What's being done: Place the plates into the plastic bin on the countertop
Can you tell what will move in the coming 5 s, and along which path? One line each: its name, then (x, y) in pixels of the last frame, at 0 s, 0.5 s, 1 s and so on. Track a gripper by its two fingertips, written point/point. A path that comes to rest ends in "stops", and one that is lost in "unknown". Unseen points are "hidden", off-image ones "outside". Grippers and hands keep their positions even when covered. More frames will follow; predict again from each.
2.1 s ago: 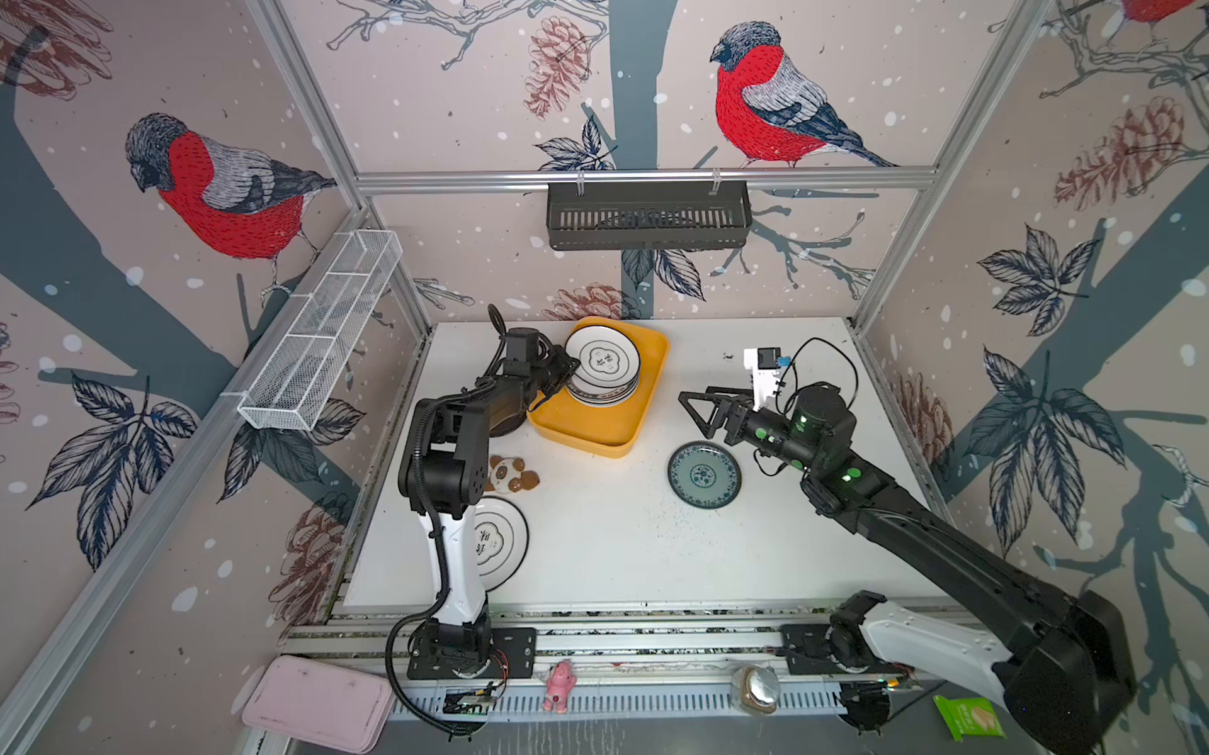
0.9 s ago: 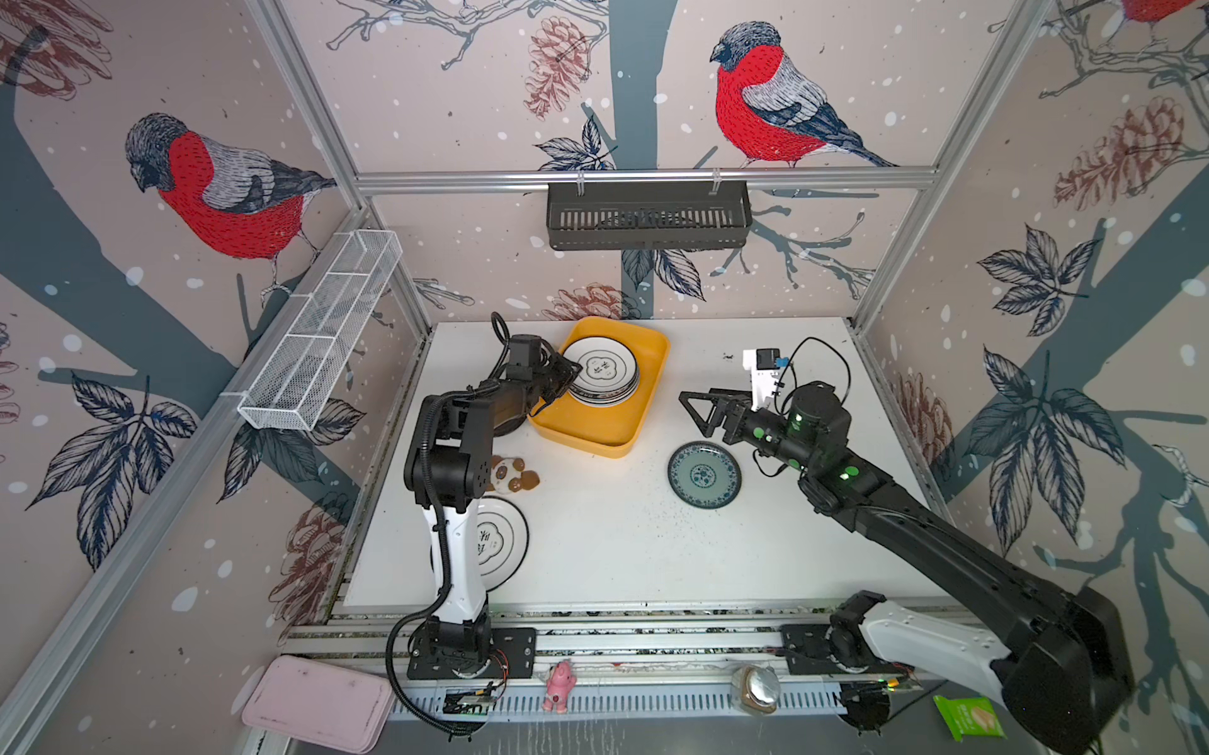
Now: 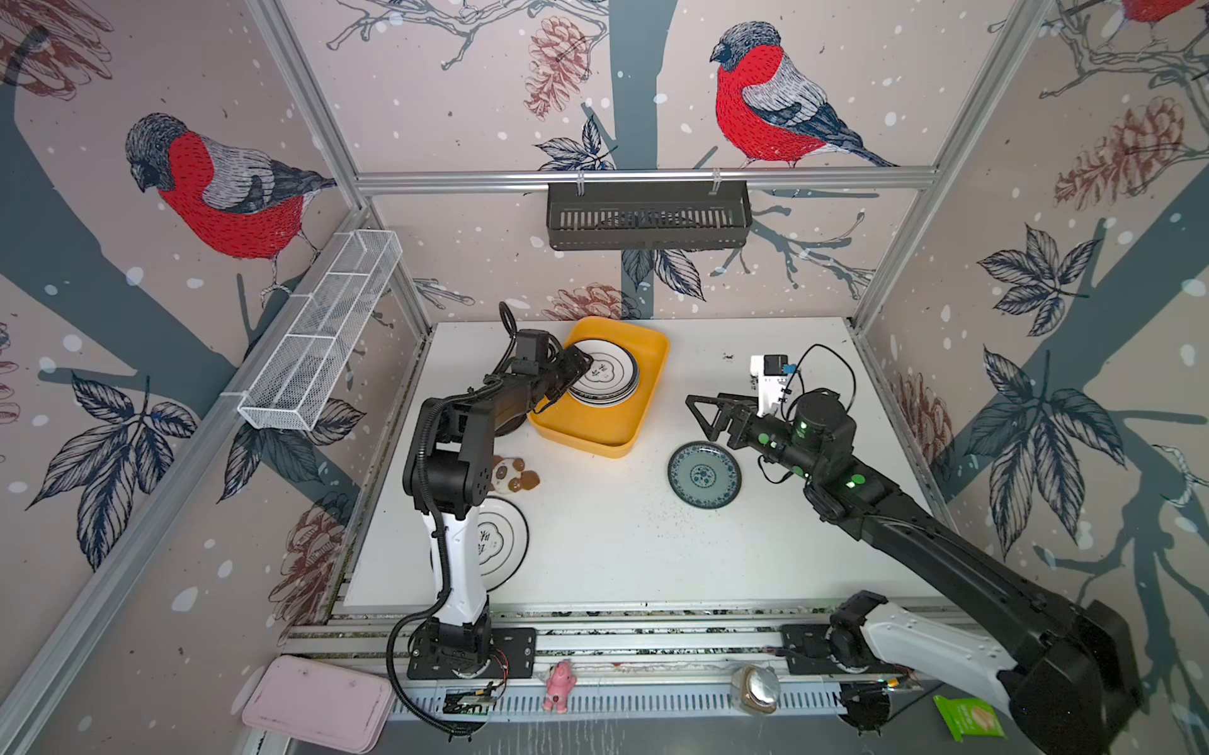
white black-rimmed plate: (480, 544) (480, 544) (480, 544) (480, 544) (480, 544) (480, 544) (480, 544) (487, 542) (497, 542) (506, 547) (558, 494)
robot's left gripper: (572, 379)/(593, 359) (569, 383)/(599, 362) (563, 388)/(597, 372) (535, 380)/(574, 363) (448, 455)/(481, 419) (416, 529)/(437, 481) (420, 553)/(435, 504) (429, 556)/(443, 507) (440, 550)/(453, 503) (432, 535)/(445, 488) (425, 488)/(446, 446)
robot's right gripper: (688, 398)/(715, 396) (686, 397)/(714, 395) (689, 398)/(717, 395) (686, 402)/(713, 398) (659, 411)/(684, 403) (577, 470)/(598, 459) (538, 498)/(561, 493) (512, 516)/(536, 507) (519, 521)/(531, 516) (539, 518)/(540, 518) (586, 479)/(587, 479)

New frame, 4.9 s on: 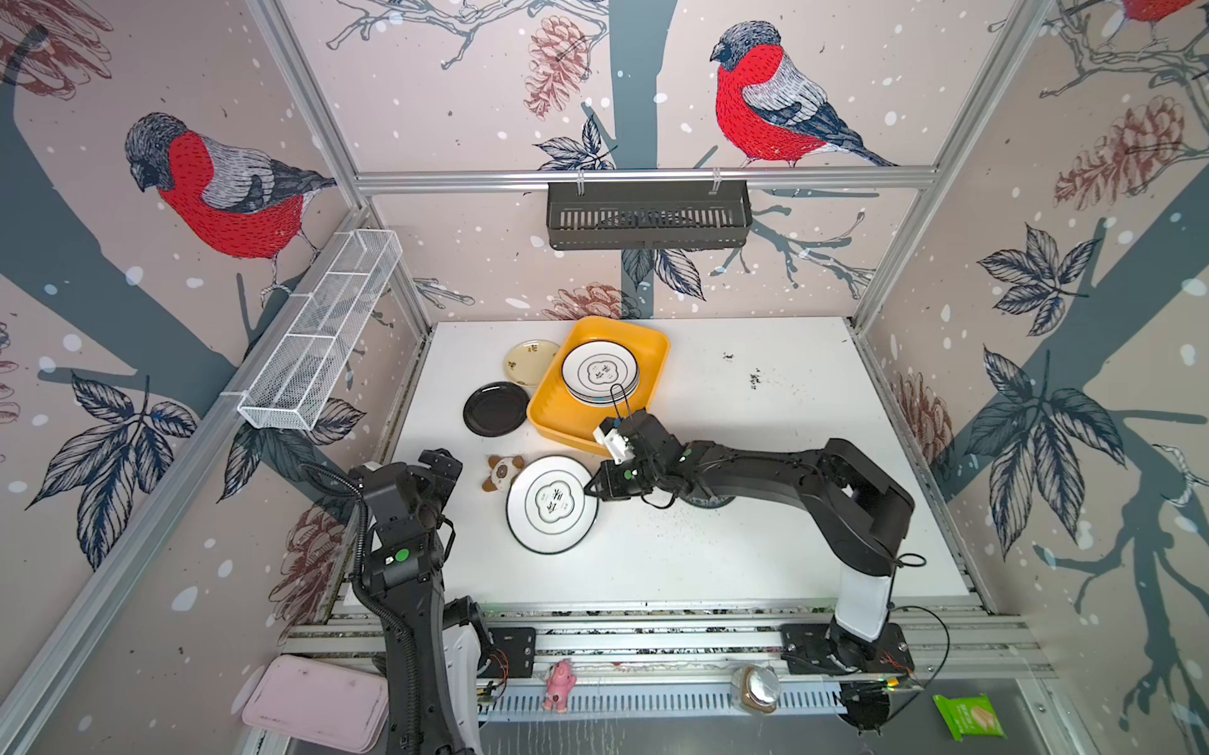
white black-rimmed plate: (553, 504) (587, 432) (620, 385) (638, 372) (635, 367) (621, 362) (605, 354) (598, 356) (599, 359) stops
robot's left gripper: (423, 496)/(443, 452) (485, 420)/(512, 398) (553, 391)/(579, 385) (596, 374)/(608, 371) (605, 369)/(606, 368) (599, 366)/(601, 365) (573, 360)/(575, 359) (572, 365)/(574, 363) (576, 367)/(577, 365) (576, 372)/(580, 367) (575, 379)/(591, 362)
robot's right gripper: (583, 487)/(584, 487) (613, 426)/(614, 426) (662, 380)/(662, 380) (676, 376)/(676, 377) (671, 372)/(674, 375) (683, 363)/(703, 373) (721, 382)/(748, 392) (733, 388)/(762, 401) stops

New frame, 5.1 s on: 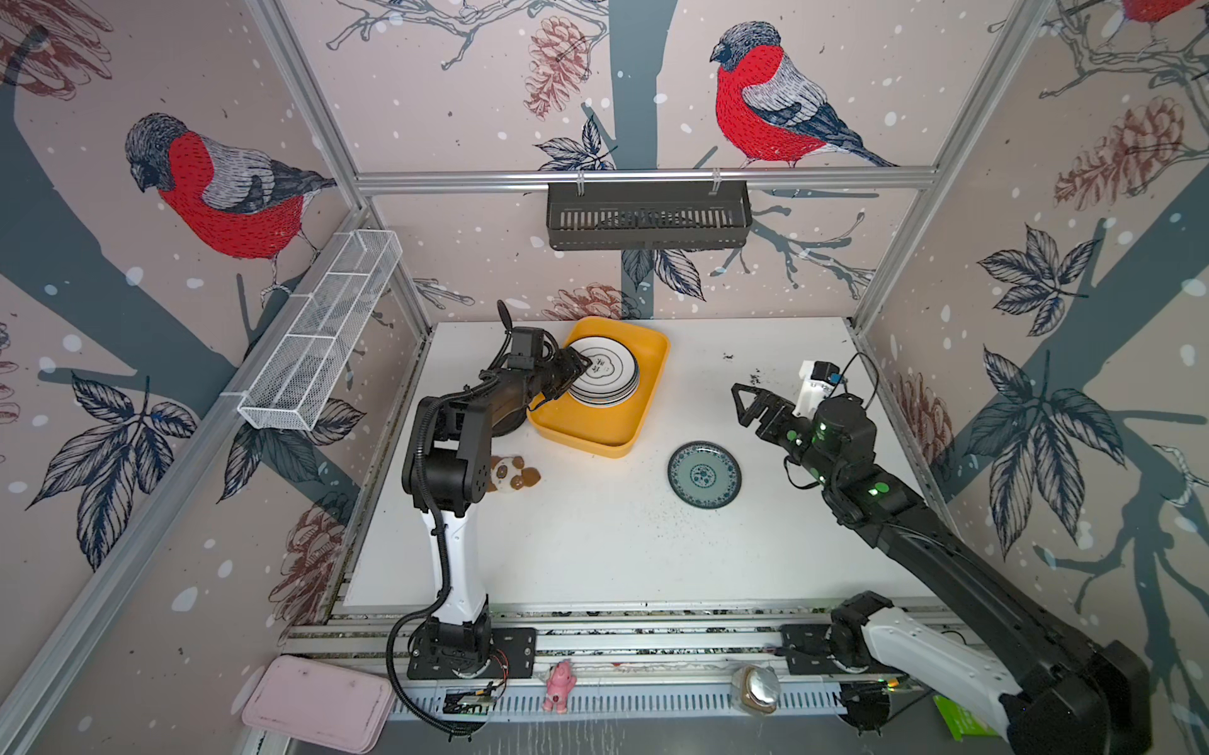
black plate: (497, 410) (497, 410) (497, 410) (497, 410) (497, 410) (497, 410) (497, 410) (497, 410) (489, 402) (478, 376) (480, 365)
robot's left gripper: (575, 379)/(592, 362) (575, 381)/(600, 362) (566, 384)/(598, 368) (561, 380)/(596, 365) (488, 391)/(520, 367) (455, 440)/(478, 411) (465, 437)/(480, 416) (472, 429)/(475, 423) (464, 421)/(465, 419) (450, 392)/(451, 390) (451, 387)/(453, 385)
robot's right gripper: (736, 385)/(767, 400) (736, 391)/(766, 406) (738, 393)/(769, 408) (740, 394)/(770, 407) (726, 388)/(755, 400) (642, 393)/(670, 389) (607, 408)/(636, 395) (617, 405)/(649, 395) (633, 405)/(664, 397) (657, 397)/(688, 393) (669, 394)/(700, 392)

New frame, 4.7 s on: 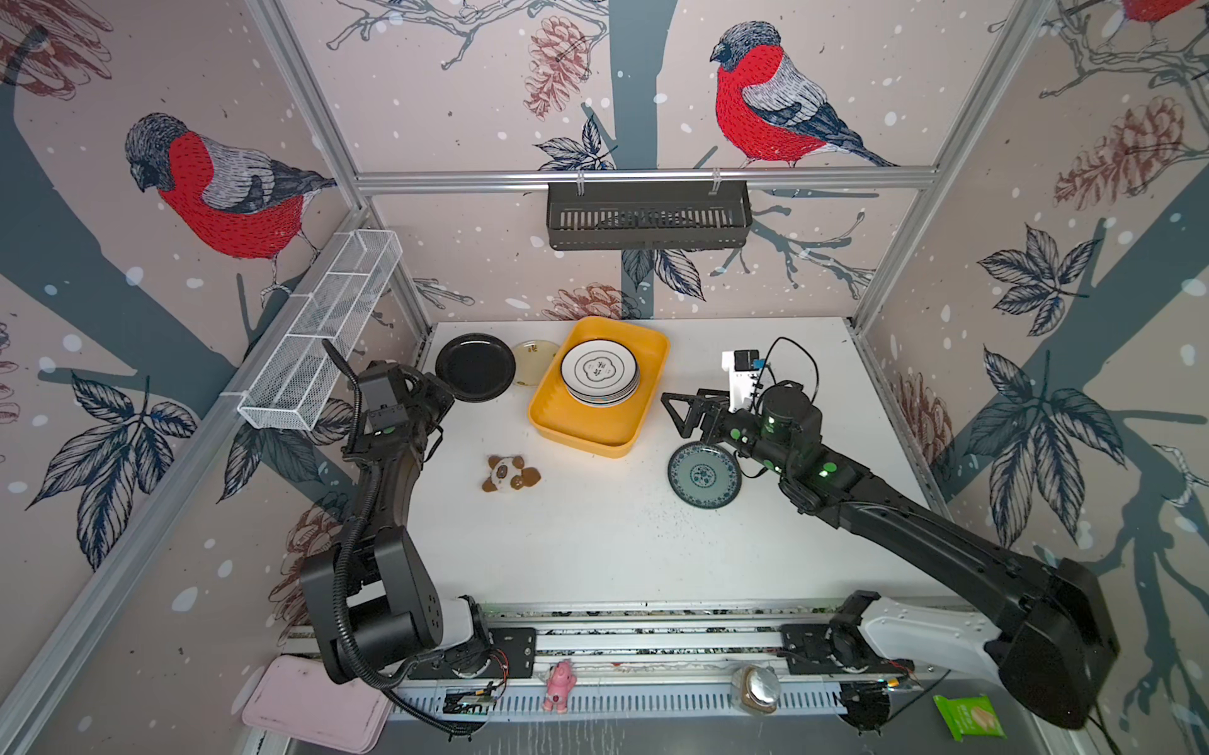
black plate: (474, 366) (484, 364) (527, 354) (570, 353) (598, 359) stops
robot's left gripper: (447, 388)/(449, 386) (457, 384)/(458, 382) (497, 367)/(498, 366) (542, 361)/(543, 360) (570, 366)/(572, 365) (576, 370)/(577, 368) (575, 372)/(576, 371) (571, 373)/(577, 368) (564, 374)/(582, 359) (561, 370)/(592, 353) (605, 387)/(639, 388)
robot's right gripper: (664, 395)/(695, 391) (672, 394)/(703, 393) (693, 384)/(727, 388) (733, 384)/(768, 393) (757, 386)/(792, 400) (766, 388)/(801, 404) (767, 388)/(802, 405) (766, 389)/(801, 405) (766, 388)/(799, 404) (766, 390)/(799, 409) (764, 422)/(794, 445)

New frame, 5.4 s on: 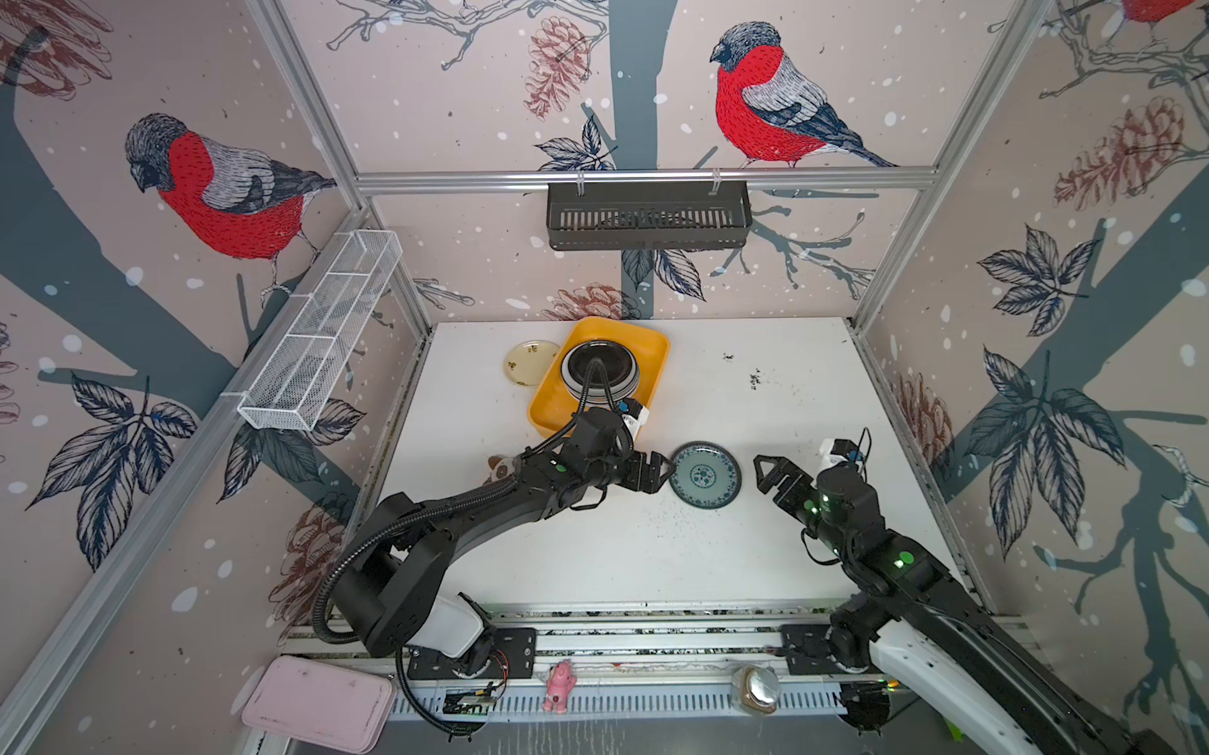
teal patterned plate: (705, 474) (705, 474) (706, 475) (710, 480) (712, 470) (710, 441) (681, 403) (638, 363) (608, 353) (599, 359) (599, 362)
robot's left gripper: (642, 459)/(675, 468) (655, 481)/(681, 487) (672, 471)/(685, 473) (680, 465)/(682, 465) (683, 452)/(685, 452) (680, 428)/(682, 428) (655, 388)/(656, 387) (604, 355)/(606, 354) (574, 345)/(576, 344) (571, 356)/(573, 355) (571, 358)/(572, 357)
robot's right gripper: (757, 455)/(786, 480) (753, 464)/(782, 490) (762, 461)/(793, 488) (767, 459)/(799, 486) (767, 456)/(799, 483) (766, 437)/(799, 459) (752, 398)/(787, 415) (707, 375)/(740, 383) (669, 374)/(701, 377) (649, 372)/(681, 373) (651, 370)/(683, 372)

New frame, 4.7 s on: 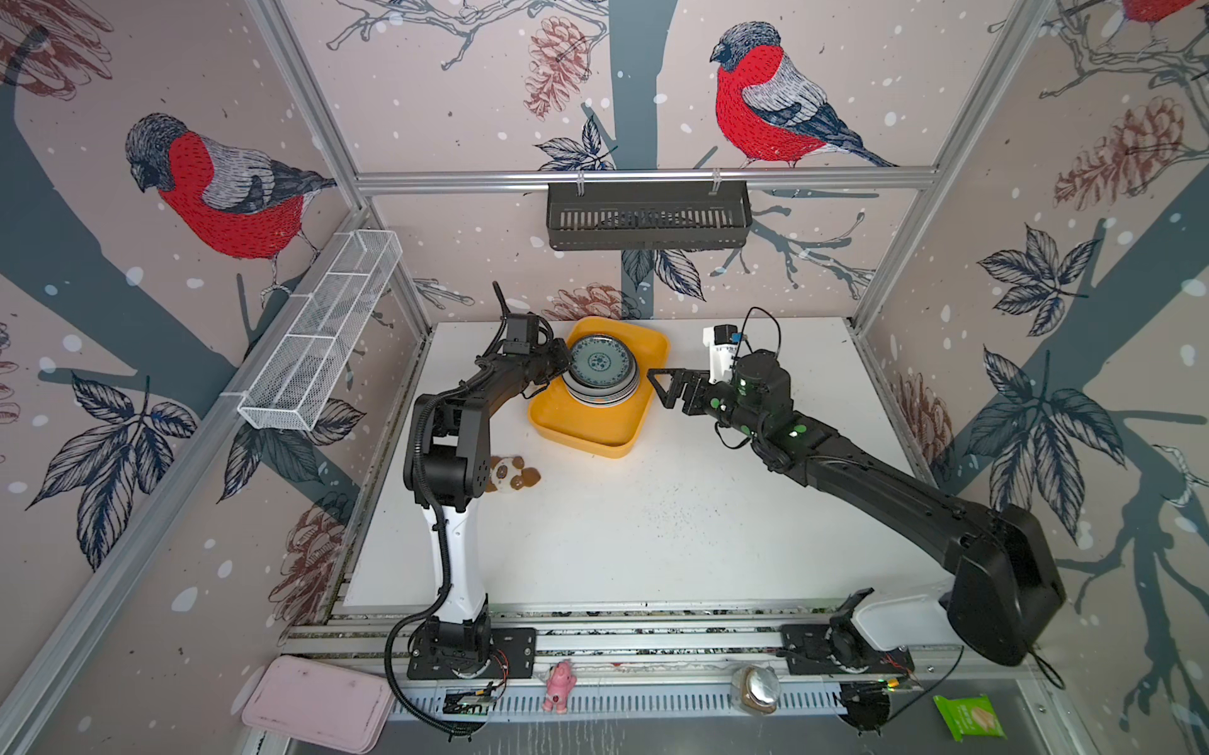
robot's left gripper: (571, 359)/(573, 358) (571, 359)/(572, 358) (570, 360)/(574, 357) (561, 361)/(580, 348) (554, 354)/(581, 341) (541, 353)/(574, 340) (519, 368)/(557, 355) (491, 376)/(528, 360) (486, 373)/(521, 355) stops
robot's right gripper: (650, 371)/(682, 372) (651, 370)/(684, 372) (651, 370)/(684, 372) (657, 375)/(690, 377) (677, 383)/(711, 384) (702, 397)/(735, 398) (688, 410)/(721, 410) (648, 387)/(685, 384) (635, 360)/(669, 357) (628, 349)/(661, 348) (616, 359)/(646, 359)

